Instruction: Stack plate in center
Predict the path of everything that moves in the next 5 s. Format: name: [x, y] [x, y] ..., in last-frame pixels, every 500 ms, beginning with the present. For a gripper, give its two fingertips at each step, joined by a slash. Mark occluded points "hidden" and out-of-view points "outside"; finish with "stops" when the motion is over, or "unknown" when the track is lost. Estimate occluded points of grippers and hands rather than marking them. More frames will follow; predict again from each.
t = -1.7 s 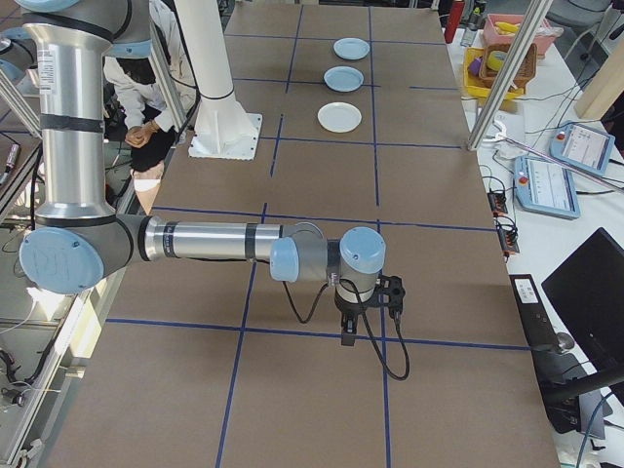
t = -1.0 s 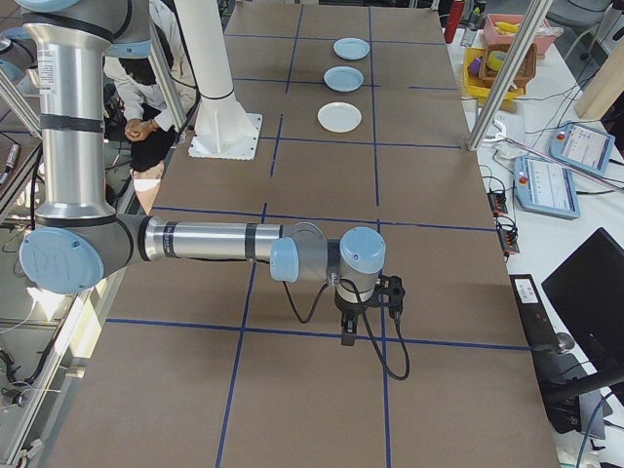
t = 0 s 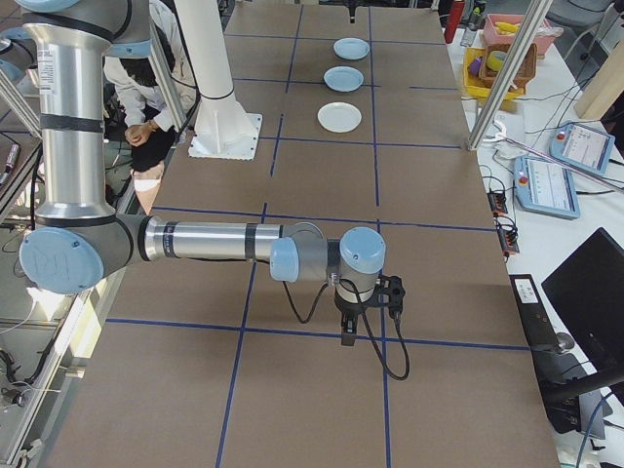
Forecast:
light blue plate: [351, 48] [351, 48] [351, 47] [350, 45] [349, 42] [348, 44] [348, 52] [347, 61] [347, 69] [345, 73] [343, 77]
left gripper: [352, 23]/[352, 20] [352, 34]/[352, 31] [351, 40]/[351, 37] [349, 38]/[349, 35] [347, 36]/[347, 34] [345, 38]/[345, 35] [344, 46]/[344, 43] [344, 55]/[344, 52] [343, 60]/[343, 57] stops

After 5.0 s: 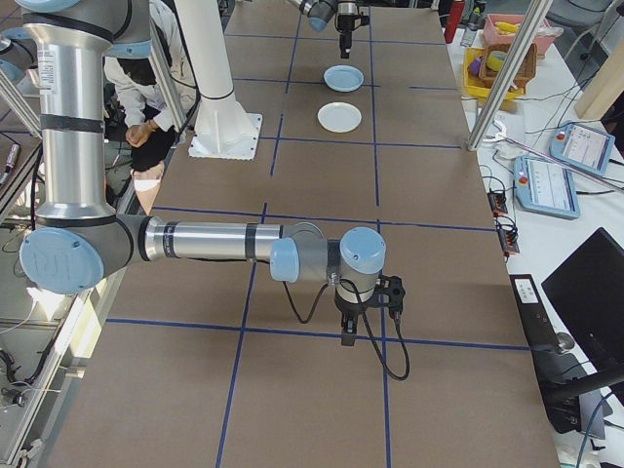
white plate: [339, 117] [339, 117] [339, 117] [339, 117] [340, 111] [341, 97] [342, 83] [344, 77] stops
left gripper: [345, 58]/[345, 55] [345, 80]/[345, 76] [342, 97]/[342, 93] [336, 103]/[336, 100] [334, 101]/[334, 98] [336, 88]/[336, 85] [339, 75]/[339, 72] [342, 68]/[342, 65] [345, 62]/[345, 59] [342, 62]/[342, 59] [345, 56]/[345, 52]

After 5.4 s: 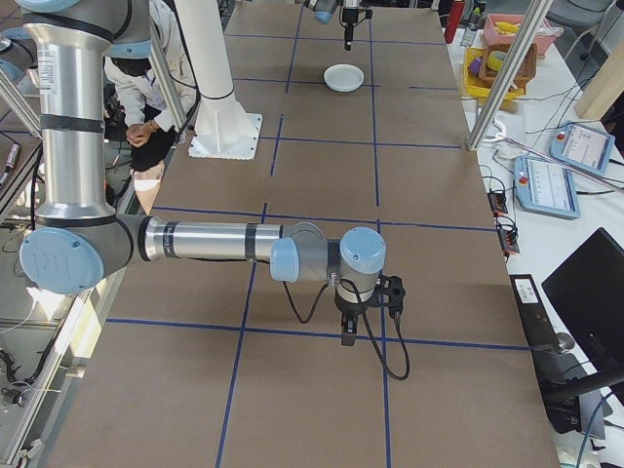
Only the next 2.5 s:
left gripper: [348, 51]/[348, 47] [350, 38]/[350, 34] [353, 25]/[353, 22] [355, 12]/[355, 9] outside outside

